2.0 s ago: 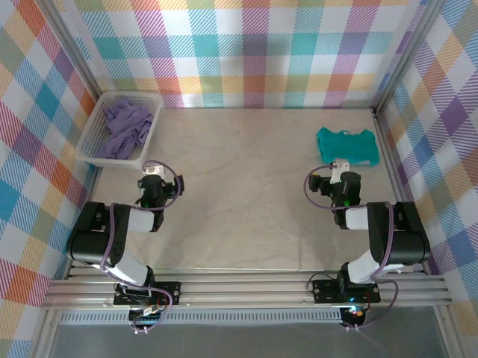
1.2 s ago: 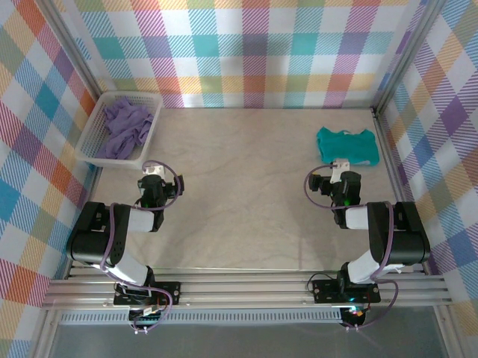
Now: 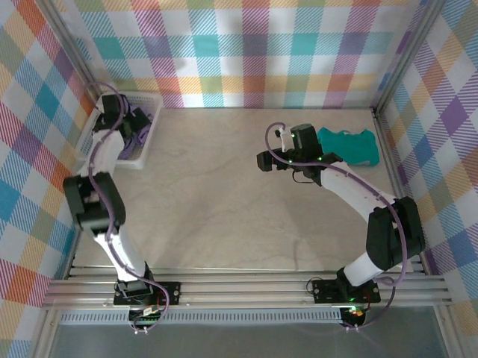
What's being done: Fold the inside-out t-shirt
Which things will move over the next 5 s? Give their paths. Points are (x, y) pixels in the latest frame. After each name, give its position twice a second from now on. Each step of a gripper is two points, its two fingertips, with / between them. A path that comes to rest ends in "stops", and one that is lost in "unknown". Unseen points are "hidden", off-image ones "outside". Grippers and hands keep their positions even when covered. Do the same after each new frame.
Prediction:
purple t-shirt: (125, 130) (125, 130) (139, 74) (223, 132) (246, 170) (247, 175) (252, 159) (251, 146) (255, 152) (231, 176) (232, 177)
robot's left gripper: (120, 135)/(141, 120) (127, 139)/(136, 133) (125, 80)/(125, 80) (203, 86)/(205, 85) (200, 169)/(222, 166) (221, 196)/(235, 194) (231, 178)/(231, 178) (191, 83)/(191, 83) (199, 105)/(199, 105) (159, 165)/(176, 155) (200, 186)/(217, 182)
robot's right gripper: (261, 158)/(283, 153) (260, 160)/(282, 154) (270, 151)/(295, 145) (291, 142)/(319, 138) (263, 195)/(283, 193) (265, 201)/(265, 201) (272, 152)/(272, 152) (287, 85)/(287, 85) (260, 66)/(262, 65) (266, 191)/(282, 188) (281, 203)/(297, 202)

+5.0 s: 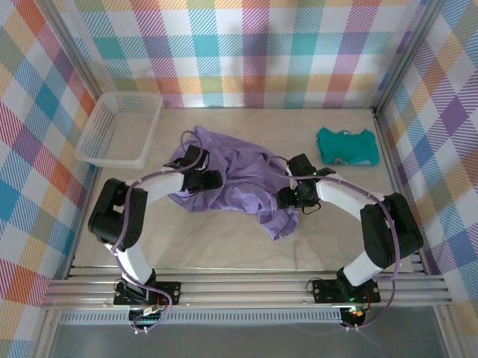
purple t-shirt: (232, 177) (241, 176) (252, 181) (252, 179) (252, 178) (252, 178) (249, 178) (251, 179) (255, 181) stops
robot's left gripper: (201, 185)/(217, 182) (213, 173)/(214, 173) (221, 189)/(235, 189) (188, 206)/(204, 202) (186, 206)/(201, 200) (187, 194)/(196, 191) (196, 187)/(197, 187) (160, 146)/(160, 146) (171, 186)/(172, 186) (179, 202)/(185, 199) (182, 196)/(182, 195)
robot's right gripper: (281, 204)/(297, 202) (296, 183)/(296, 183) (267, 174)/(283, 169) (251, 196)/(259, 192) (251, 190)/(258, 187) (254, 185)/(254, 185) (259, 175)/(259, 175) (298, 138)/(298, 138) (300, 163)/(300, 163) (297, 165)/(297, 165) (297, 165)/(297, 165)

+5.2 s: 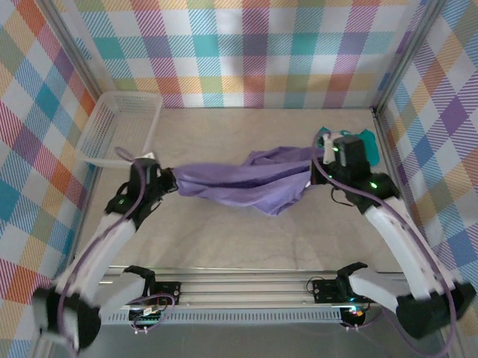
purple t-shirt: (256, 178) (261, 151) (224, 98) (231, 123) (227, 114) (224, 115) (236, 171) (236, 174) stops
robot's left gripper: (170, 176)/(170, 176) (152, 97)/(153, 97) (66, 61)/(66, 61) (122, 86)/(122, 86) (123, 13)/(123, 12) (137, 102)/(137, 102) (197, 220)/(208, 219) (254, 210)/(269, 223) (269, 205)/(282, 218) (266, 207)/(273, 214) (257, 202)/(257, 202)
robot's right gripper: (315, 163)/(315, 163) (322, 96)/(322, 96) (386, 54)/(386, 54) (347, 83)/(347, 83) (334, 14)/(334, 14) (339, 81)/(339, 81) (316, 191)/(316, 191) (319, 171)/(319, 171) (316, 174)/(316, 174) (317, 176)/(317, 176) (307, 177)/(325, 177)

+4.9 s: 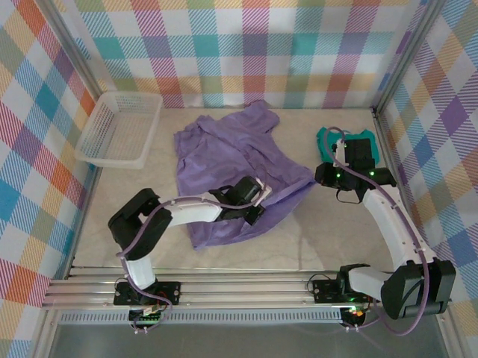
purple t-shirt: (237, 177) (234, 177) (232, 177) (238, 177) (246, 179) (247, 181) (244, 183) (238, 175) (235, 174) (235, 175) (247, 179)
robot's left gripper: (258, 209)/(259, 209) (253, 178)/(253, 179) (251, 175)/(251, 175) (265, 174)/(265, 174) (242, 162)/(242, 162) (262, 160)/(262, 160) (251, 133)/(251, 133) (167, 108)/(168, 108) (182, 131)/(183, 131) (173, 182)/(174, 182) (192, 163)/(208, 156)
robot's right gripper: (317, 174)/(323, 175) (257, 220)/(267, 210) (236, 199)/(243, 192) (232, 171)/(241, 166) (247, 182)/(256, 176) (242, 173)/(255, 167) (246, 181)/(259, 175) (254, 184)/(254, 184) (230, 175)/(230, 175) (240, 140)/(240, 140) (252, 148)/(252, 148)

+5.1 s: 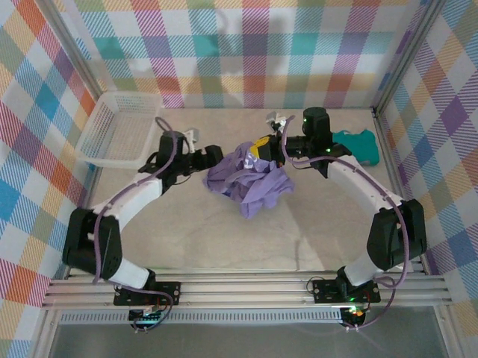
purple t-shirt: (249, 180) (245, 175) (241, 170) (242, 170) (252, 175) (253, 183) (252, 191) (253, 190) (255, 190) (255, 184) (248, 189)
robot's left gripper: (206, 159)/(222, 154) (236, 159)/(236, 159) (184, 166)/(184, 166) (173, 183)/(180, 179) (227, 167)/(244, 168) (196, 164)/(197, 164) (189, 184)/(202, 181) (231, 192)/(242, 196) (230, 183)/(241, 188) (241, 182)/(241, 182) (231, 163)/(231, 163)
robot's right gripper: (251, 149)/(251, 149) (251, 142)/(251, 142) (266, 130)/(266, 130) (260, 130)/(260, 130) (261, 139)/(261, 139) (275, 131)/(275, 131) (268, 154)/(268, 154) (268, 150)/(268, 150) (268, 150)/(268, 150) (266, 136)/(267, 136) (259, 196)/(274, 190)

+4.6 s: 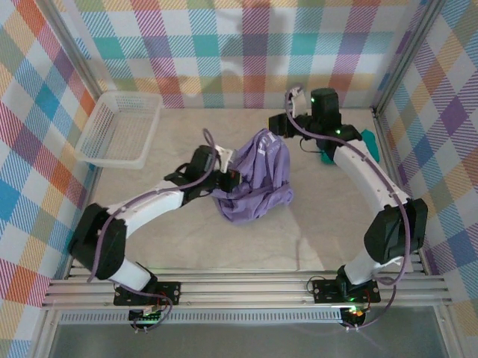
purple t-shirt: (255, 181) (246, 191) (238, 173) (238, 178) (239, 183) (239, 189) (245, 191) (251, 193) (252, 191) (249, 194) (246, 195)
robot's left gripper: (239, 176)/(239, 176) (231, 164)/(231, 164) (199, 139)/(199, 139) (190, 142)/(190, 142) (196, 152)/(197, 152) (182, 153)/(182, 153) (185, 178)/(205, 175) (218, 189)/(235, 193) (237, 177)/(237, 177) (238, 179)/(238, 179) (230, 183)/(231, 183)
robot's right gripper: (267, 122)/(274, 120) (261, 206)/(276, 201) (297, 161)/(297, 161) (291, 172)/(307, 166) (227, 181)/(235, 169) (236, 163)/(236, 163) (241, 160)/(241, 160) (243, 161)/(243, 161) (262, 147)/(267, 147) (249, 190)/(262, 181) (250, 196)/(263, 183)

